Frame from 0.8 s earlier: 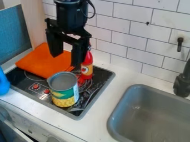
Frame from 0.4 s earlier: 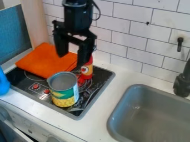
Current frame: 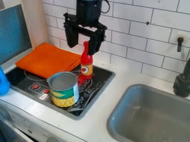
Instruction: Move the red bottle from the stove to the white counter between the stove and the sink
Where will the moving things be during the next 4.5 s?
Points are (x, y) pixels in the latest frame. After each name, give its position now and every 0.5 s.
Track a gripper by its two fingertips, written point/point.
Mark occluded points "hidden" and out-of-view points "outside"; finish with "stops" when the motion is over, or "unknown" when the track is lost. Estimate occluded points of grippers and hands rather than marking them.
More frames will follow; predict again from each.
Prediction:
red ketchup bottle: (87, 62) (87, 62) (87, 62) (86, 63) (92, 65) (107, 70) (123, 75) (116, 77) (115, 78) (114, 78)
black robot gripper: (73, 47)/(90, 55) (78, 44)/(94, 52) (79, 45)/(94, 53) (79, 49)/(88, 53) (85, 52)/(91, 55) (101, 56)/(107, 59) (118, 60)/(124, 63) (112, 62)/(117, 67) (107, 60)/(117, 67) (103, 58)/(118, 66)

